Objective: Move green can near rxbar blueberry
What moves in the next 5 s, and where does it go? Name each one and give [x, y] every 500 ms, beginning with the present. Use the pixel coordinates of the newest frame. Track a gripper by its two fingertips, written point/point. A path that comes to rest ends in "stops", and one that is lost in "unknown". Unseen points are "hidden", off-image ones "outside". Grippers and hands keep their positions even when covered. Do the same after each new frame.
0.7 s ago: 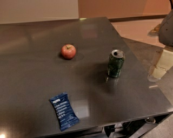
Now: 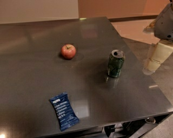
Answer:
green can: [116, 64] [116, 64] [116, 64] [116, 64] [116, 64] [114, 65] [113, 65] [107, 67] [99, 73] [91, 80] [86, 84]
robot gripper: [147, 72]/[145, 31] [136, 68]/[135, 31] [130, 69]/[129, 34] [127, 72]/[125, 39] [123, 75]/[120, 43] [119, 71]/[117, 49] [115, 68]/[114, 54] [110, 70]/[108, 55] [102, 75]/[99, 59] [94, 83]/[90, 66] [89, 88]/[84, 69]

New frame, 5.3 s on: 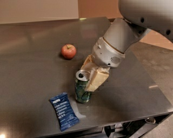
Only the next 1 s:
green can: [83, 87] [81, 88] [79, 89]
robot gripper: [87, 90]/[81, 71] [85, 91]/[79, 73] [83, 93]/[77, 74]

